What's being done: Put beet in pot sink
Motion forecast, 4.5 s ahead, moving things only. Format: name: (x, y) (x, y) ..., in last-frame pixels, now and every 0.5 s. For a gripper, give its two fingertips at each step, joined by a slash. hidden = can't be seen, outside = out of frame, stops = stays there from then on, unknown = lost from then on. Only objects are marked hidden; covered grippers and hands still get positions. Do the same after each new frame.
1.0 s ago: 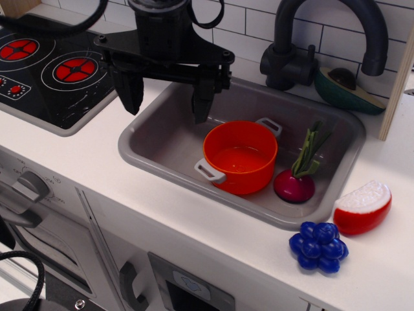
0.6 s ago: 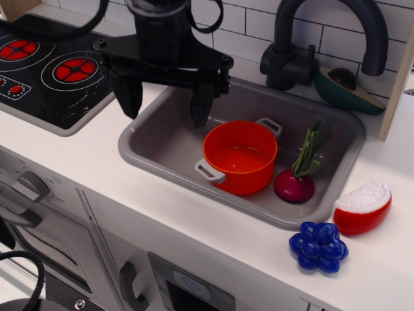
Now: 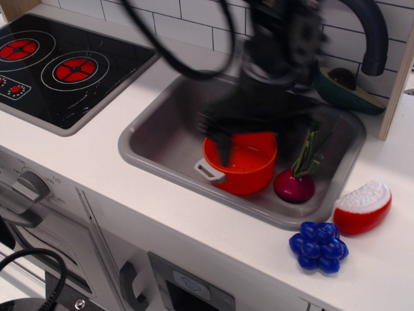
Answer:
purple toy beet with green leaves: (300, 170) (300, 170) (300, 170) (300, 170) (299, 165) (277, 151) (255, 137) (233, 123) (234, 126) (245, 141)
black robot gripper: (224, 166)/(293, 157) (273, 160)/(329, 146) (288, 151)/(338, 136) (295, 152)/(330, 142) (303, 141)/(316, 136) (277, 125)/(289, 120) (251, 109)/(263, 104) (226, 93)/(237, 87) (228, 98)/(239, 93) (224, 113)/(253, 101)

